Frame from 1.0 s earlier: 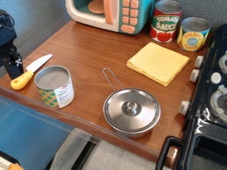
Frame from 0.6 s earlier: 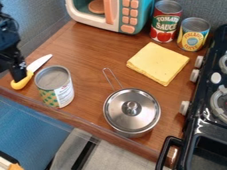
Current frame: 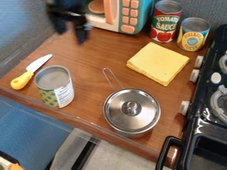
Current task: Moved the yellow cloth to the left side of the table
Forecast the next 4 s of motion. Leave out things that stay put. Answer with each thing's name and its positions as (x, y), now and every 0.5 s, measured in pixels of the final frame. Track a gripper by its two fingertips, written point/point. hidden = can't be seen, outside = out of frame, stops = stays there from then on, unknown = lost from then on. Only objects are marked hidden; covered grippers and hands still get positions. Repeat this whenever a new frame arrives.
yellow cloth: (158, 64) (158, 64) (158, 64) (156, 63) (148, 62) (110, 54) (78, 48) stops
black robot gripper: (61, 34)/(81, 43) (125, 45)/(146, 55) (142, 50)/(162, 60) (153, 54)/(173, 65) (141, 57)/(159, 67) (104, 50)/(120, 59) (73, 45)/(88, 52) (71, 39)/(86, 45) (70, 35)/(84, 42)

